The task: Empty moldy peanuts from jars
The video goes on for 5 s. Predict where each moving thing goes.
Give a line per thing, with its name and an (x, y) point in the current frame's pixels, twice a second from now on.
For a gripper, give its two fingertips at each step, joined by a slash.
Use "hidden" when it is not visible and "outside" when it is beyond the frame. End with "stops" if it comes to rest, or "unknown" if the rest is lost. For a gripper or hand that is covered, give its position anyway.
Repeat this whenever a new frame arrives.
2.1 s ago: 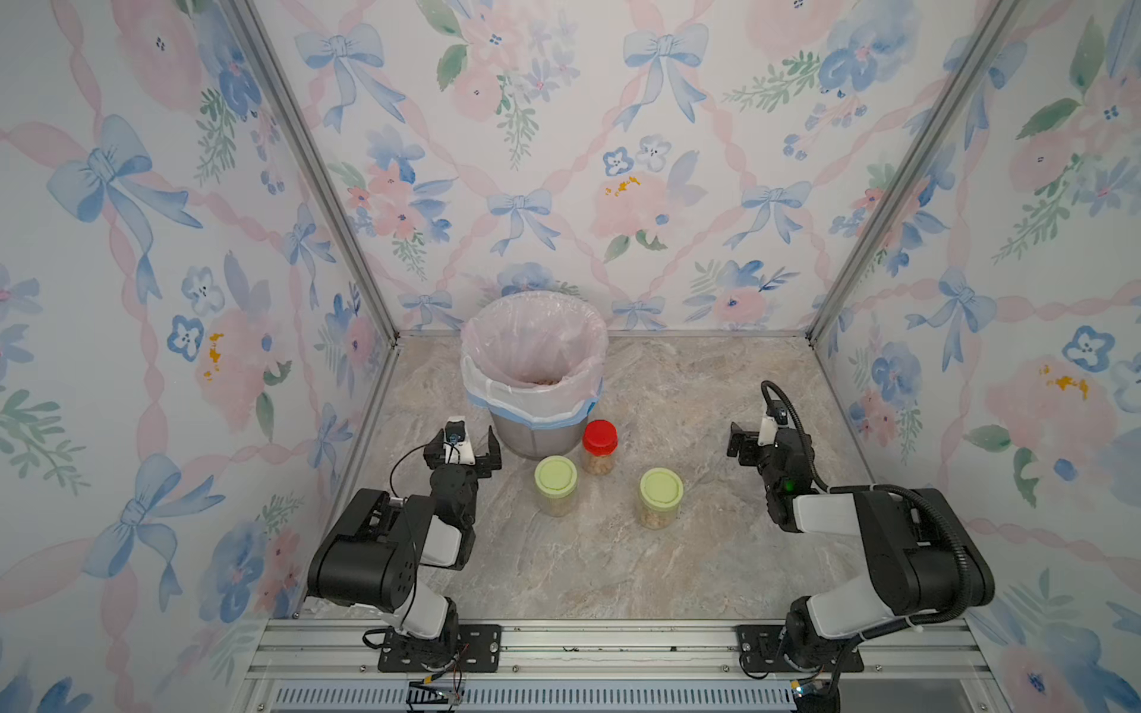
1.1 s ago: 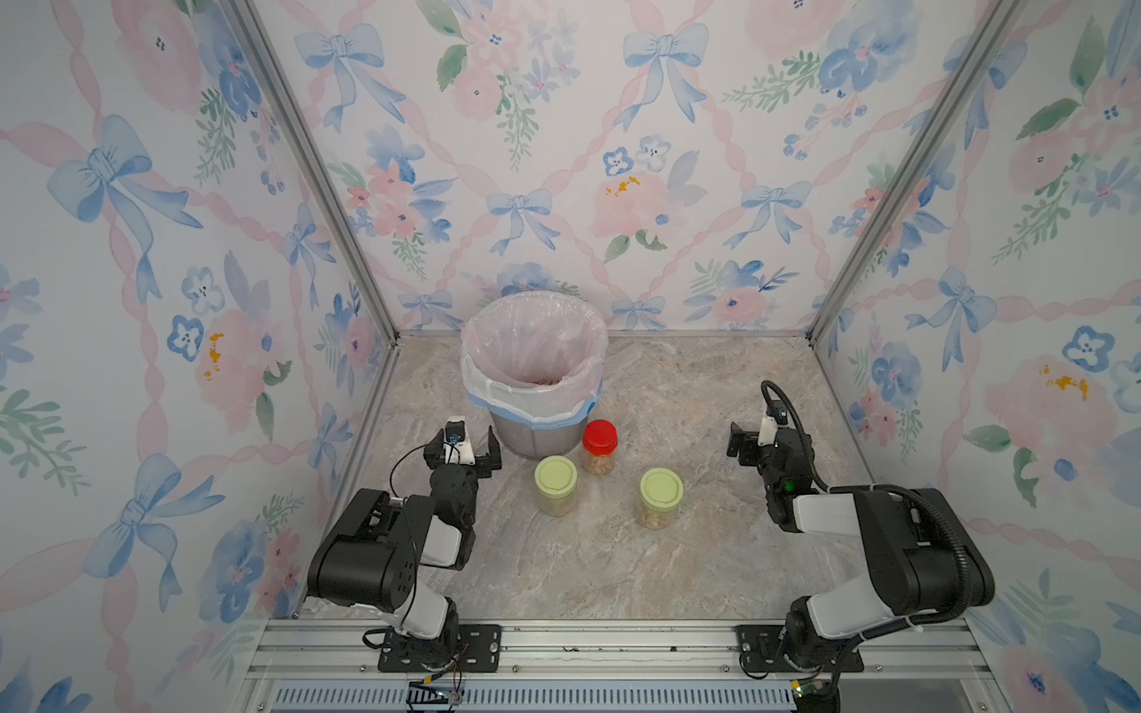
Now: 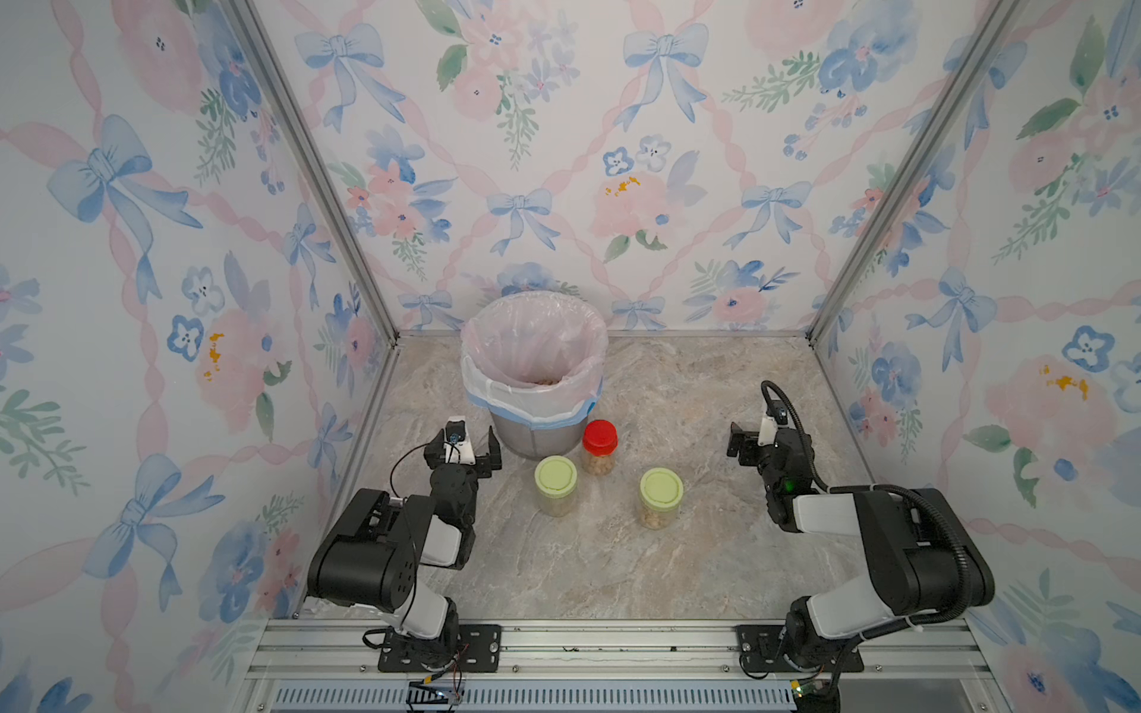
robot's left gripper: (445, 431)/(491, 430) (446, 416)/(494, 413) (475, 408)/(525, 412) (523, 427)/(569, 446) (558, 443)/(601, 472) (556, 452)/(599, 482) stops
robot's right gripper: (733, 425)/(776, 427) (744, 391)/(789, 396) (732, 388)/(779, 390) (671, 445)/(714, 431) (658, 489)/(700, 470) (648, 504)/(691, 483) (640, 503)/(683, 482) (635, 502)/(677, 482) (639, 504)/(682, 485) stops

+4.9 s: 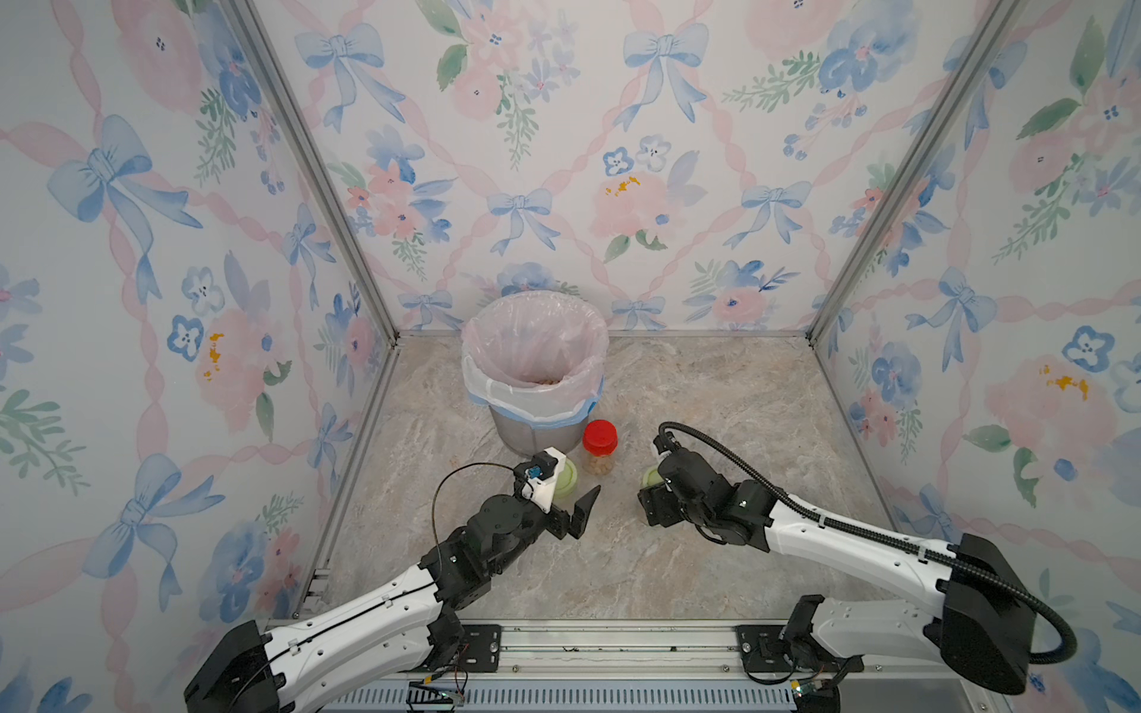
green-lidded peanut jar: (661, 497) (672, 492) (681, 487) (688, 471) (693, 449) (693, 433) stops
robot's left gripper: (557, 459)/(598, 488) (564, 453)/(606, 483) (572, 449)/(613, 480) (590, 442)/(629, 478) (628, 437)/(659, 484) (665, 418)/(693, 465) (671, 416)/(696, 462) (675, 417)/(699, 463) (676, 411)/(700, 457) stops
robot's right gripper: (641, 496)/(677, 482) (652, 492)/(689, 480) (662, 487)/(700, 477) (671, 469)/(709, 462) (680, 441)/(718, 441) (684, 421)/(719, 424) (683, 419)/(716, 422) stops

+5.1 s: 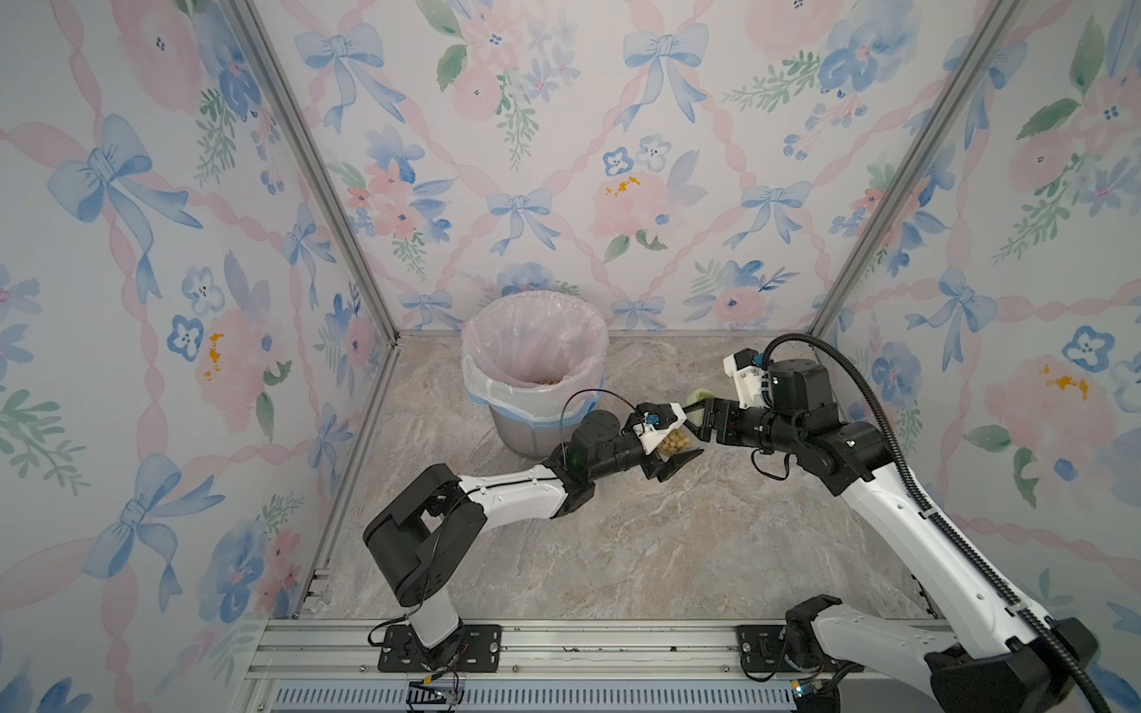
green-lidded peanut jar: (688, 426) (688, 426) (685, 426) (680, 428) (674, 430) (669, 432) stops
robot's left gripper: (679, 412)/(700, 450) (679, 412)/(700, 450) (676, 411)/(698, 448) (667, 418)/(689, 455) (661, 416)/(684, 454) stops
robot's right gripper: (679, 414)/(709, 418) (679, 413)/(709, 417) (675, 406)/(711, 412) (676, 395)/(711, 401) (690, 370)/(727, 378) (701, 384)/(729, 403) (679, 397)/(711, 415) (673, 401)/(707, 417) (671, 405)/(705, 419) (669, 411)/(702, 422) (668, 421)/(698, 422)

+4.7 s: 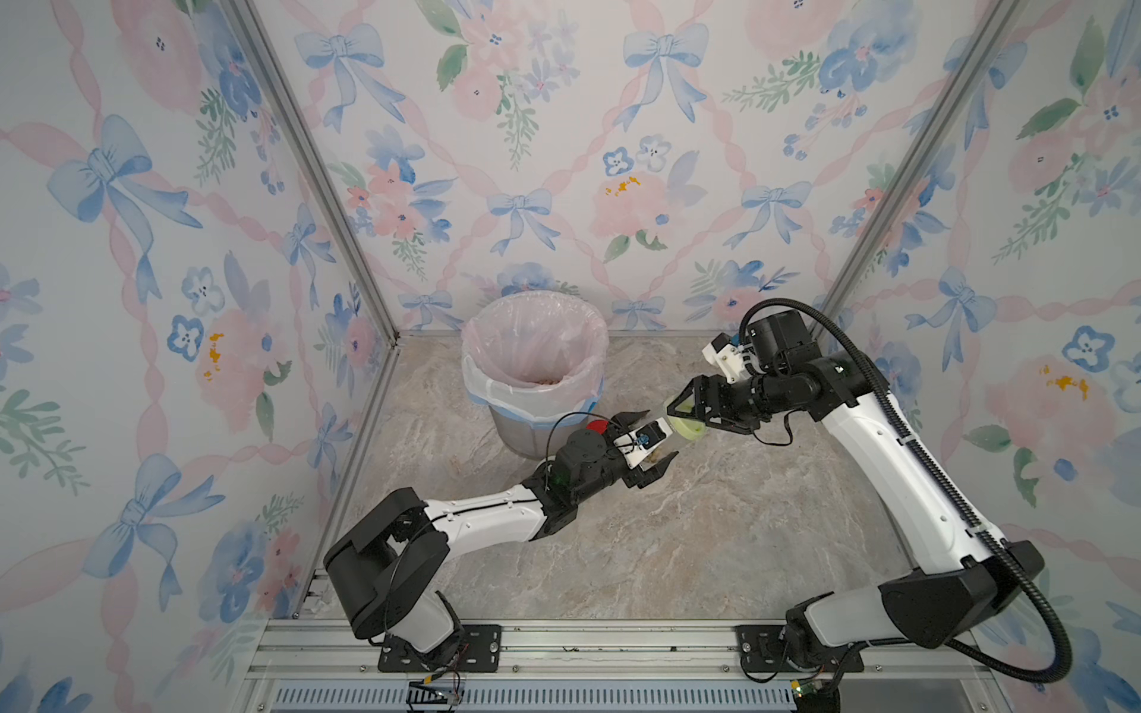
green-lidded peanut jar: (670, 437) (666, 443) (665, 444) (672, 451) (672, 447) (667, 435) (654, 417) (654, 419) (654, 419) (654, 424) (658, 428)
robot's left gripper: (651, 414)/(675, 452) (656, 426)/(678, 465) (659, 431)/(680, 471) (665, 432)/(685, 474) (666, 429)/(685, 471) (654, 416)/(676, 456) (635, 400)/(660, 436) (634, 398)/(659, 435) (635, 398)/(659, 434) (635, 398)/(659, 434) (643, 412)/(665, 450)
robot's right gripper: (669, 412)/(700, 422) (668, 433)/(695, 423) (671, 442)/(694, 421) (666, 438)/(690, 414) (672, 432)/(697, 405) (694, 389)/(727, 381) (682, 381)/(716, 403) (657, 393)/(695, 414) (651, 397)/(690, 416) (652, 403)/(684, 416) (656, 420)/(685, 416)

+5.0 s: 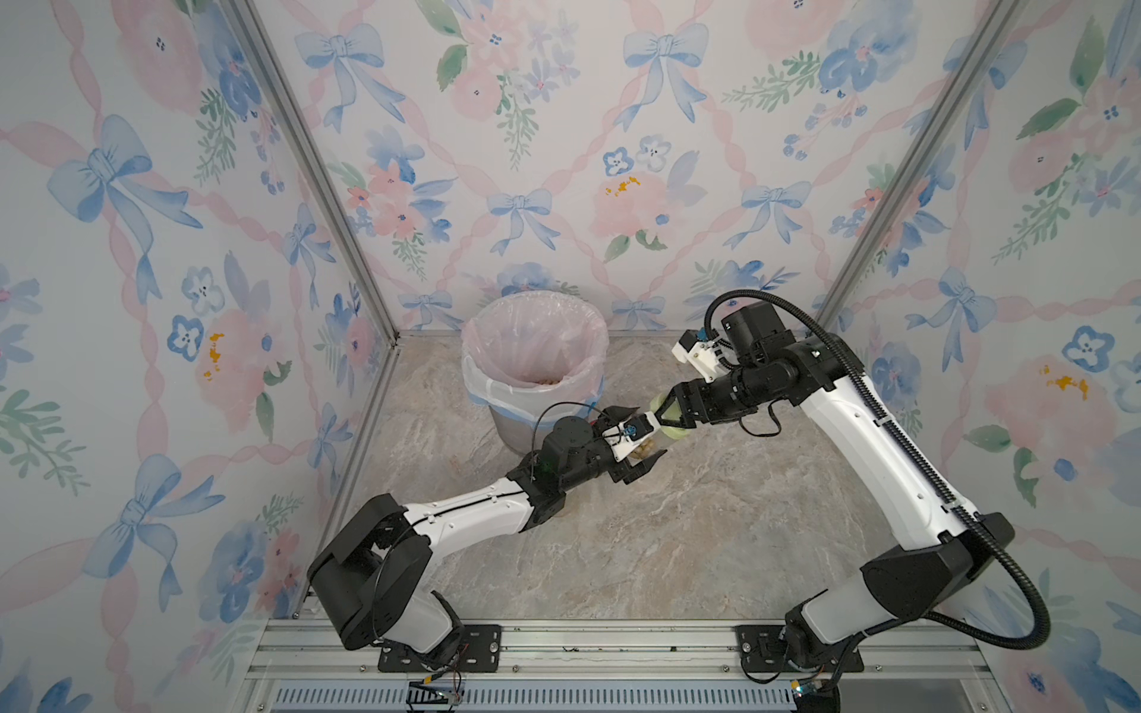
green-lidded peanut jar: (658, 428) (654, 432) (658, 435) (661, 434) (661, 428) (650, 409) (644, 402) (648, 407) stops
robot's left gripper: (643, 412)/(665, 450) (643, 418)/(664, 458) (650, 419)/(670, 459) (652, 417)/(671, 459) (652, 415)/(672, 456) (627, 393)/(653, 429) (626, 385)/(653, 420) (627, 386)/(654, 421) (629, 388)/(655, 423) (629, 388)/(655, 423) (634, 396)/(659, 433)
robot's right gripper: (656, 420)/(685, 416) (658, 432)/(679, 414) (651, 432)/(673, 410) (650, 429)/(673, 405) (662, 423)/(686, 397) (692, 363)/(725, 373) (661, 381)/(695, 406) (655, 380)/(691, 405) (651, 383)/(687, 406) (650, 388)/(681, 406) (649, 399)/(680, 402)

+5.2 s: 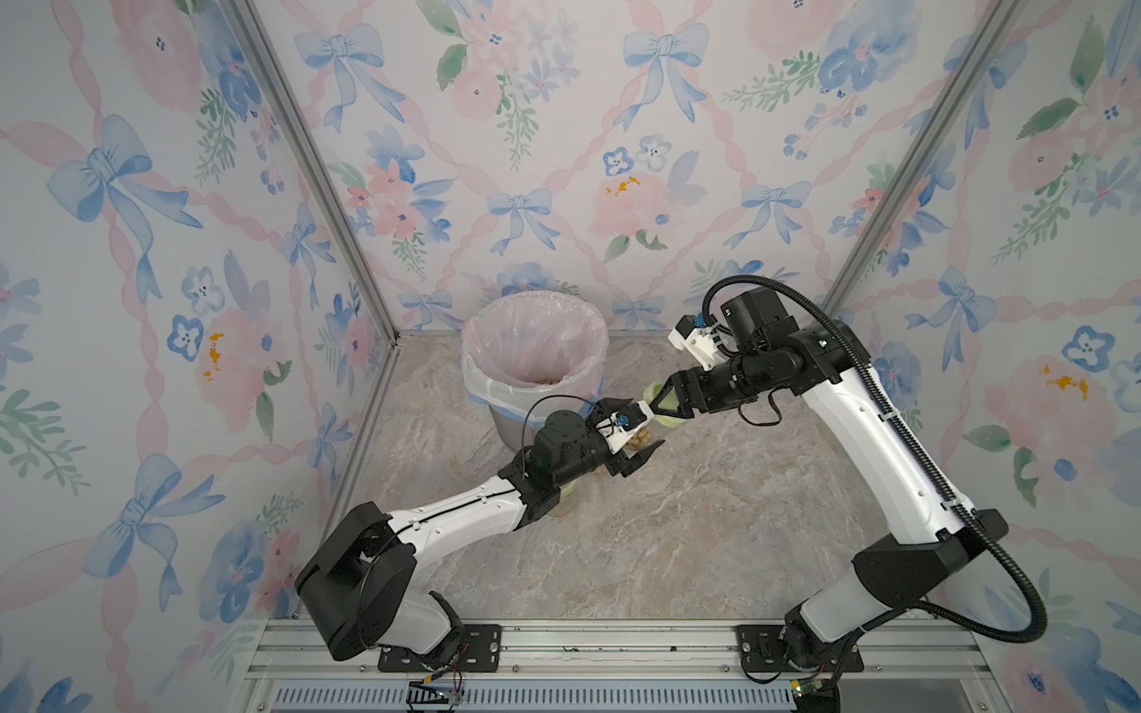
robot's left gripper: (638, 403)/(662, 441) (645, 421)/(665, 460) (645, 424)/(665, 462) (655, 423)/(673, 466) (655, 421)/(672, 464) (643, 407)/(663, 449) (625, 389)/(651, 427) stops
robot's right gripper: (652, 409)/(681, 403) (657, 430)/(679, 411) (658, 432)/(677, 412) (650, 425)/(670, 400) (651, 423)/(671, 397) (660, 419)/(684, 391) (678, 362)/(711, 368) (653, 373)/(689, 393) (643, 379)/(681, 396) (643, 385)/(679, 397) (645, 392)/(678, 394)

